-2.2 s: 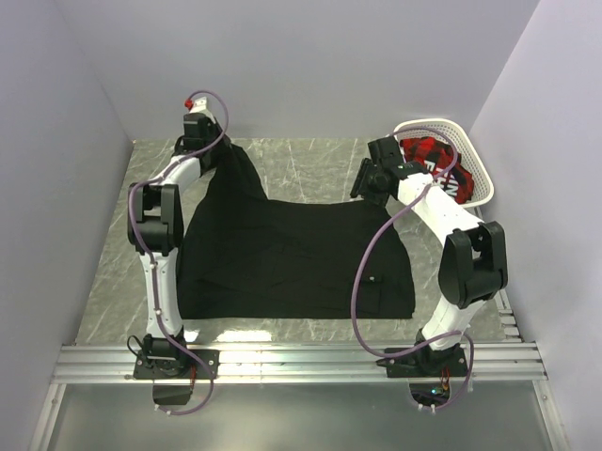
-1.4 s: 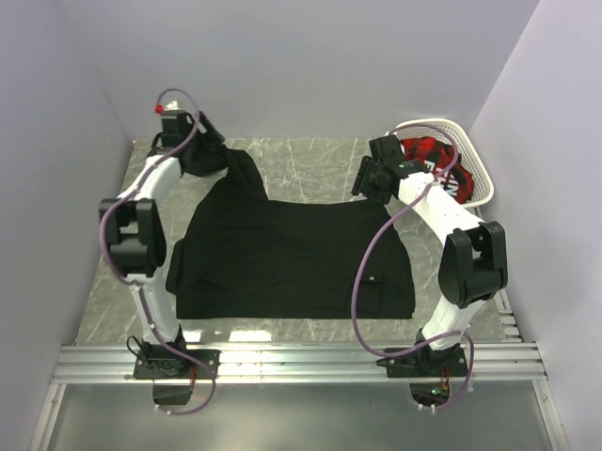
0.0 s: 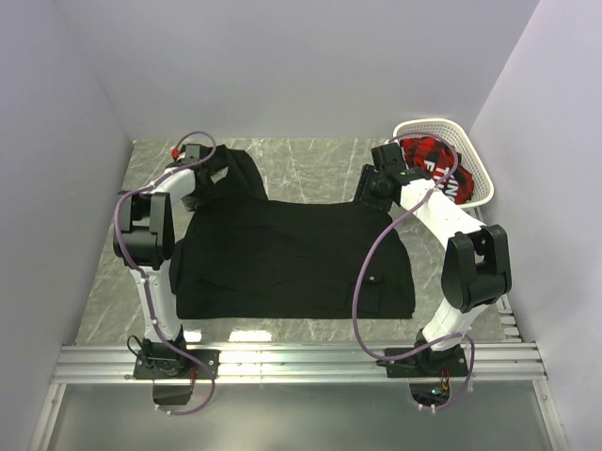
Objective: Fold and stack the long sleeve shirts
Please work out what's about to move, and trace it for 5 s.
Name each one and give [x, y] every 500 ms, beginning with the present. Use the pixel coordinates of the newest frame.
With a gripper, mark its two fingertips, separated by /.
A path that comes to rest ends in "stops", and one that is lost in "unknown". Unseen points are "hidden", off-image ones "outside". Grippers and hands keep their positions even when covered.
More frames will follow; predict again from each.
robot's left gripper: [196, 210]/[211, 203] [201, 207]/[207, 204] [195, 208]/[209, 203] [194, 208]/[209, 202] [194, 208]/[209, 202] [193, 208]/[209, 202] [189, 209]/[202, 203] [185, 214]/[199, 208] stops
robot's right gripper: [356, 202]/[372, 207] [355, 199]/[370, 204] [368, 187]/[382, 193] [369, 198]/[381, 205] [371, 192]/[382, 199] [368, 195]/[378, 200] [365, 199]/[374, 203] [362, 196]/[373, 202] [360, 191]/[369, 196] [364, 196]/[364, 196] [362, 194]/[362, 194]

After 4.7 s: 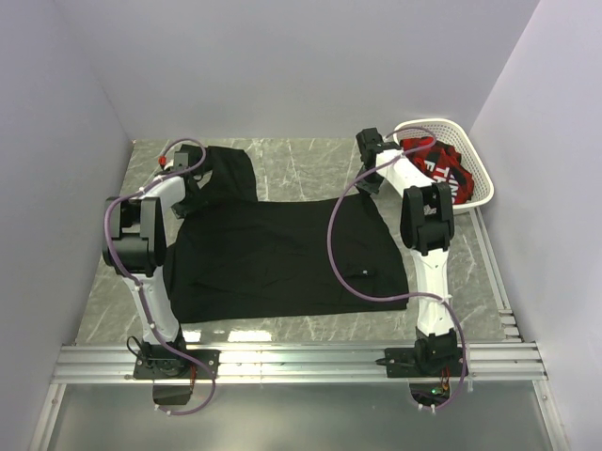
robot's left gripper: [184, 217]/[197, 211] [174, 218]/[192, 209] [180, 212]/[192, 206] [187, 207]/[187, 207] [186, 205]/[186, 205] [185, 202]/[185, 202] [180, 207]/[180, 207] [178, 218]/[178, 218] [175, 231]/[175, 231] [176, 244]/[176, 244] [161, 247]/[178, 228]
robot's right gripper: [363, 196]/[363, 196] [360, 193]/[360, 193] [358, 190]/[358, 190] [361, 189]/[361, 189] [365, 193]/[365, 193] [366, 185]/[366, 185] [369, 195]/[369, 195] [373, 201]/[373, 201] [381, 213]/[381, 213] [383, 231]/[384, 231] [380, 214]/[391, 221]

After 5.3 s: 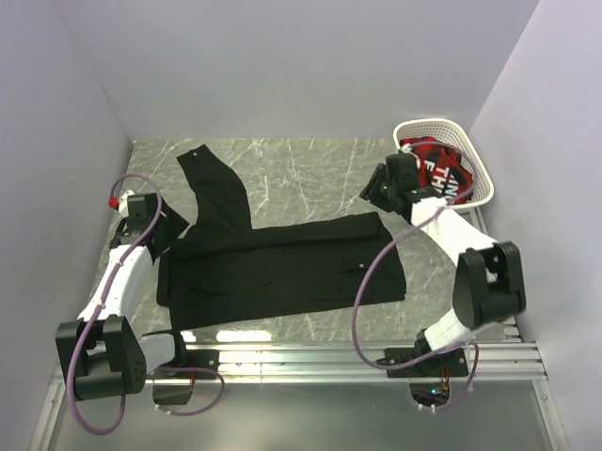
black long sleeve shirt: [273, 260] [273, 260] [273, 261] [273, 261] [273, 261] [273, 261] [274, 261] [276, 265] [278, 269] stops
robot's left gripper: [165, 243]/[183, 225] [166, 244]/[184, 227] [166, 243]/[184, 226] [168, 214]/[187, 195] [189, 197]/[207, 184] [203, 193]/[208, 190] [219, 192]/[219, 192] [231, 199]/[231, 199] [243, 271]/[243, 271] [233, 294]/[251, 279] [210, 255]/[228, 240]
robot's right gripper: [361, 195]/[372, 201] [348, 225]/[357, 230] [354, 240]/[362, 243] [351, 233]/[369, 237] [345, 230]/[366, 233] [349, 232]/[370, 235] [351, 232]/[372, 235] [355, 224]/[375, 227] [353, 220]/[373, 222] [343, 229]/[362, 230] [357, 229]/[374, 235]

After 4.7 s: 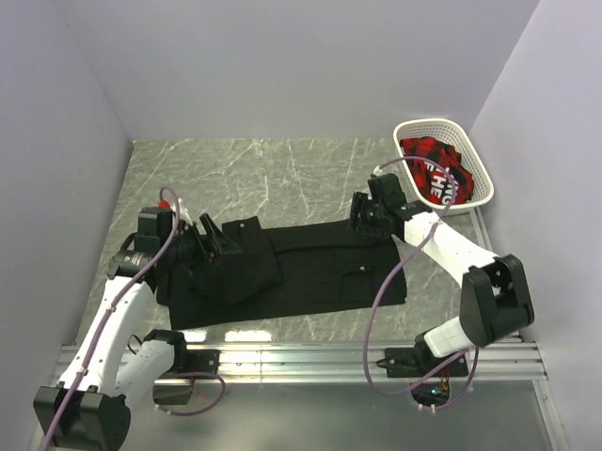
robot's left gripper: [220, 261]/[239, 249] [202, 257]/[217, 239] [198, 250]/[209, 230] [205, 230]/[221, 211] [220, 224]/[236, 212] [228, 225]/[239, 218] [235, 224]/[235, 224] [243, 206]/[243, 206] [259, 215]/[259, 215] [266, 223]/[266, 223] [255, 218]/[272, 227]
robot's right gripper: [348, 228]/[367, 231] [359, 230]/[375, 236] [360, 233]/[375, 240] [355, 217]/[374, 223] [343, 223]/[364, 225] [344, 223]/[364, 225] [342, 223]/[362, 225] [323, 229]/[342, 225] [293, 218]/[308, 204] [273, 215]/[280, 200] [280, 237]/[280, 237]

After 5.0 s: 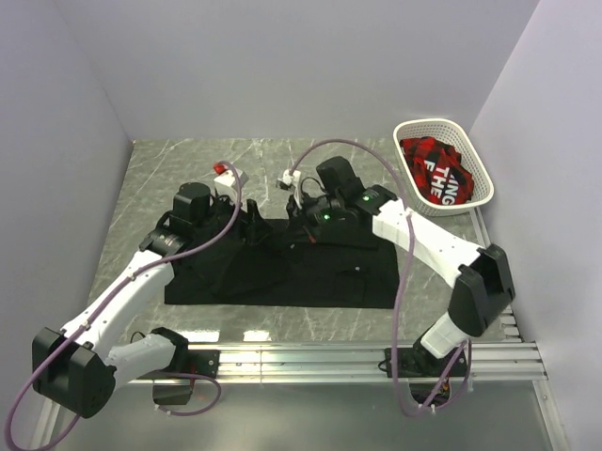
robot's left gripper: [252, 218]/[272, 227] [200, 204]/[230, 198] [182, 220]/[211, 207] [209, 225]/[232, 214] [246, 239]/[257, 233] [247, 238]/[263, 227] [184, 205]/[209, 187] [180, 223]/[206, 208] [184, 231]/[210, 218] [192, 246]/[215, 230] [197, 257]/[220, 240]
robot's right gripper: [281, 240]/[281, 240] [281, 291]/[281, 291] [279, 311]/[279, 311] [272, 312]/[272, 312] [276, 322]/[276, 322] [277, 326]/[277, 326] [256, 247]/[256, 247] [297, 227]/[297, 227] [320, 226]/[320, 226] [321, 221]/[321, 221] [322, 216]/[322, 216]

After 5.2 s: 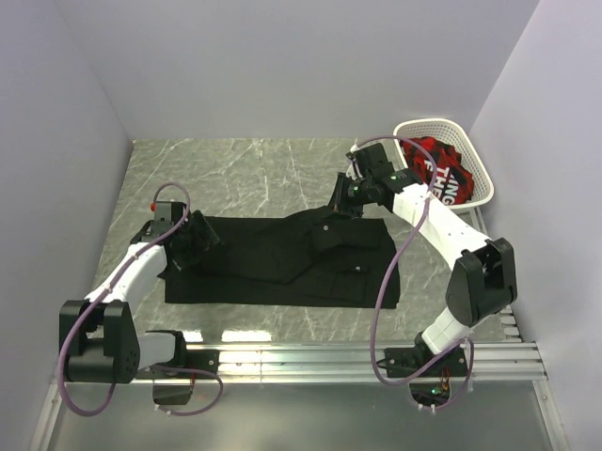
black long sleeve shirt: [281, 260] [281, 261] [281, 261] [281, 261] [281, 261] [281, 262] [279, 254] [277, 240] [277, 241] [275, 242] [270, 245]
robot's left gripper: [198, 260]/[220, 243] [196, 255]/[220, 239] [201, 248]/[225, 235] [206, 242]/[229, 231] [217, 246]/[228, 239] [209, 257]/[217, 250] [216, 241]/[223, 232] [219, 197]/[242, 181] [218, 227]/[238, 210] [223, 221]/[243, 207] [232, 193]/[258, 186]
robot's right gripper: [323, 217]/[323, 217] [333, 226]/[333, 226] [342, 232]/[344, 233] [338, 212]/[353, 214] [269, 237]/[279, 237] [256, 280]/[264, 280] [282, 281]/[289, 282] [309, 255]/[321, 250] [328, 269]/[340, 265] [310, 291]/[319, 285] [254, 297]/[262, 289]

